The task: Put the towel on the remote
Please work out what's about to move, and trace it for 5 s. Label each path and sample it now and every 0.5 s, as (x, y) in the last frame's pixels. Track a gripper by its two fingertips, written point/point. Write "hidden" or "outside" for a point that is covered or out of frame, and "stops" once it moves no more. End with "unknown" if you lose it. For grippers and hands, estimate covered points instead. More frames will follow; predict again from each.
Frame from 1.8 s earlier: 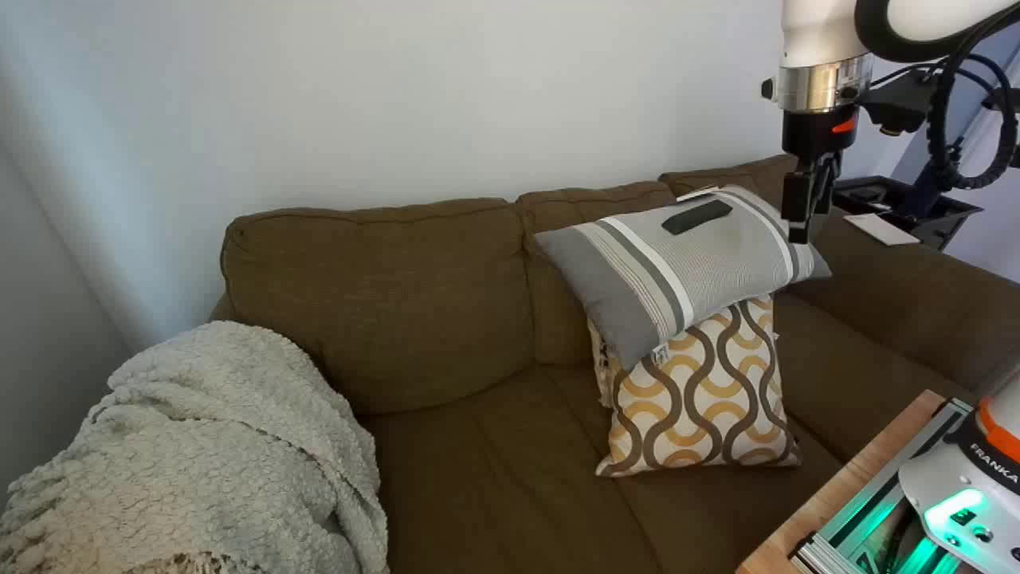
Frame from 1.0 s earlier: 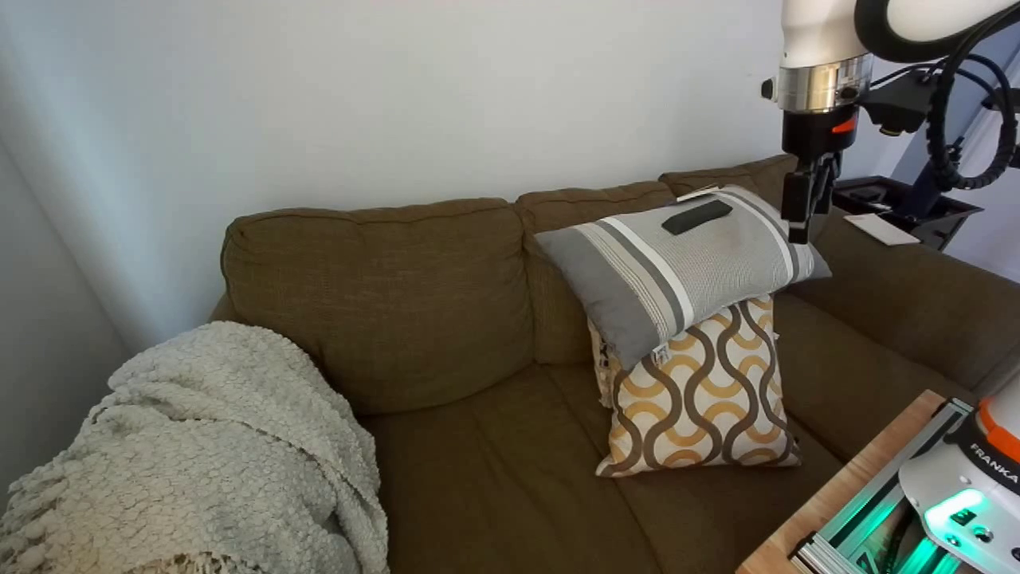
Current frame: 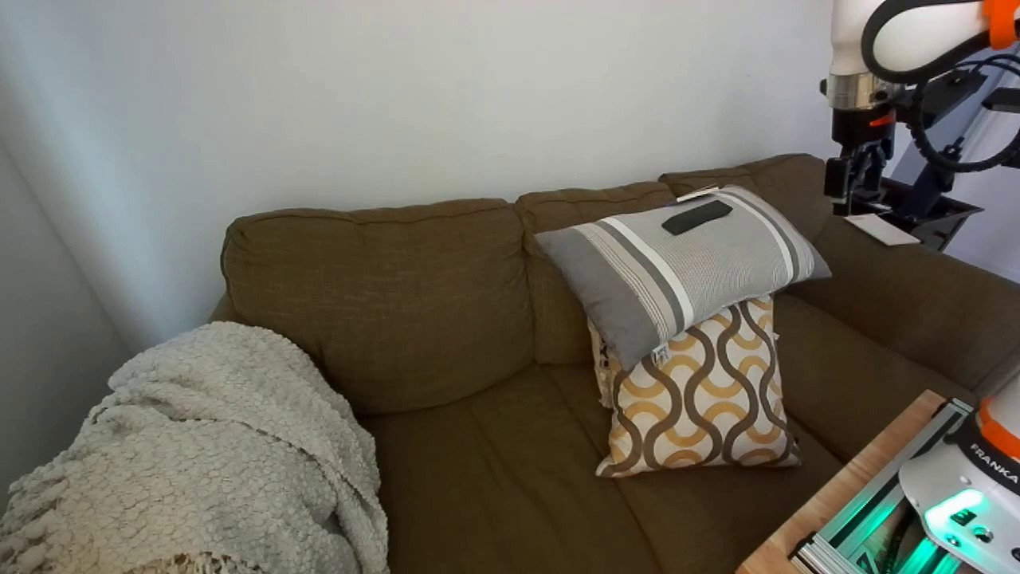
gripper: (870, 189)/(843, 213) (889, 213)/(864, 229) (890, 214)/(864, 230) (888, 231)/(860, 241) (929, 281)/(897, 289) (933, 323)/(898, 333) (923, 324)/(889, 335) (879, 336)/(852, 339) (867, 335)/(845, 335) (859, 328)/(837, 328) (843, 340)/(827, 339)

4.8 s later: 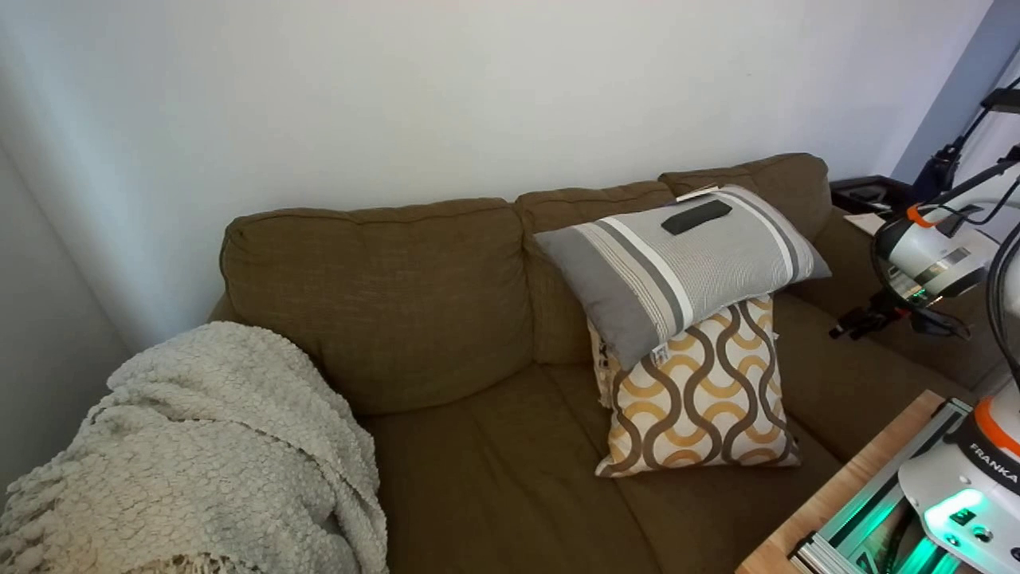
gripper: (852, 338)/(834, 337) (833, 338)/(818, 338) (822, 330)/(807, 329) (793, 326)/(780, 325) (775, 338)/(761, 336) (764, 342)/(756, 340) (758, 341)/(757, 340) (767, 335)/(767, 335) (825, 321)/(824, 322) (860, 287)/(858, 288) (862, 272)/(861, 273)

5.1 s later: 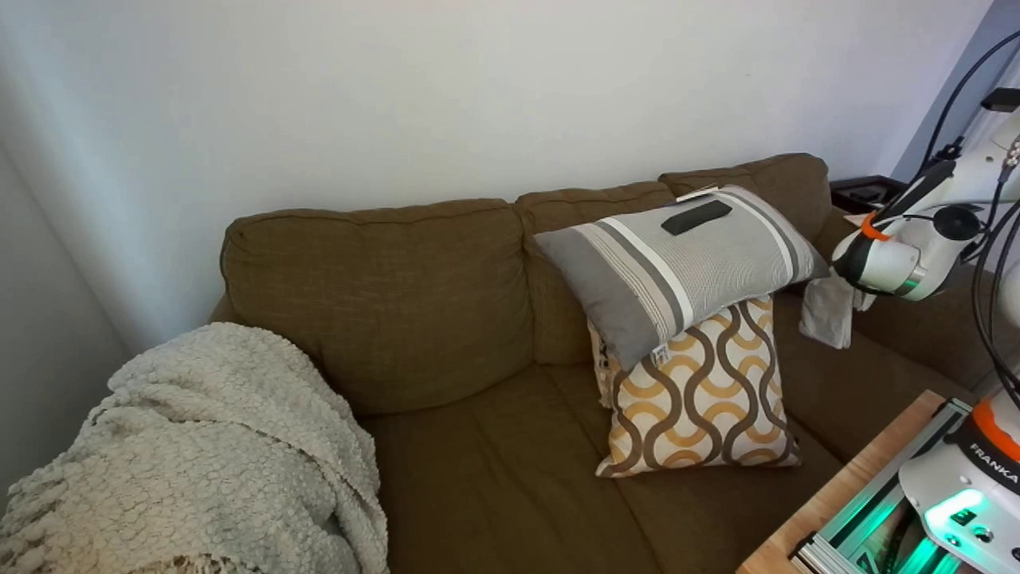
white towel: (834, 306) (828, 244) (819, 187) (798, 171) (791, 166) (766, 125) (749, 84) (726, 89) (700, 132) (684, 165) (669, 197)
gripper: (862, 258)/(861, 260) (866, 180)/(864, 183) (849, 129)/(847, 132) (828, 117)/(827, 120) (818, 121)/(817, 124) (782, 66)/(782, 69) outside (780, 1)/(780, 4) (727, 57)/(729, 61) (692, 63)/(693, 67) (676, 107)/(677, 109)

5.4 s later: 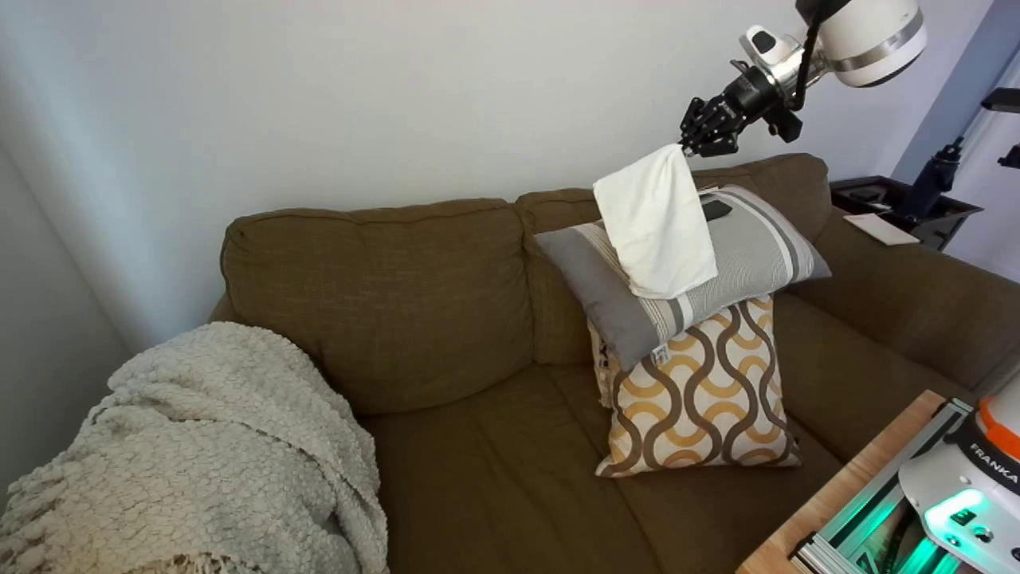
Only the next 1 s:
gripper: (669, 160)/(671, 162) (652, 163)/(653, 166) (641, 165)/(647, 177)

